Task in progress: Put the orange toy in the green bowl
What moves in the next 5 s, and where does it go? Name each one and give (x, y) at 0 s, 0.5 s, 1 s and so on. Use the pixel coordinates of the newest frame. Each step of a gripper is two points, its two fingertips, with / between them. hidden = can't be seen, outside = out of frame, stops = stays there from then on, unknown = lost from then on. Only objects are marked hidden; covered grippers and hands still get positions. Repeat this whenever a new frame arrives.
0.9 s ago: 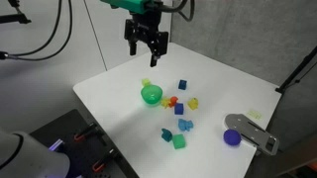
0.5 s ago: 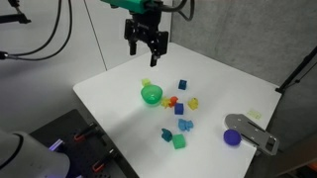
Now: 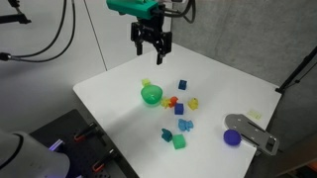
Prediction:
orange toy: (173, 101) (173, 101) (173, 101) (173, 101) (173, 101) (173, 101) (173, 101) (173, 102) (172, 102) (172, 102) (175, 95)
gripper: (158, 65)/(140, 56) (167, 73)/(151, 65) (173, 84)/(161, 76) (178, 89)/(167, 80) (181, 91)/(171, 82) (180, 95)/(171, 87) (179, 99)/(172, 91) (178, 100)/(172, 92) (177, 102)/(173, 94) (177, 102)/(175, 98) (178, 93)/(177, 92)

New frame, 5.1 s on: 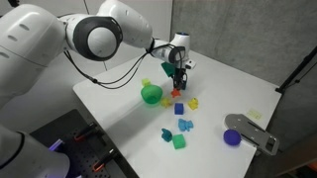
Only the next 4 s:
orange toy: (176, 92) (172, 83) (161, 82) (154, 89) (150, 94) stops
gripper: (179, 90)/(178, 89) (174, 80)/(173, 79) (164, 79)/(163, 78) (159, 84)/(157, 82) (163, 78)/(156, 74) (170, 66)/(161, 61) (168, 61)/(156, 56) (157, 60)/(144, 55) (145, 57)/(132, 51)

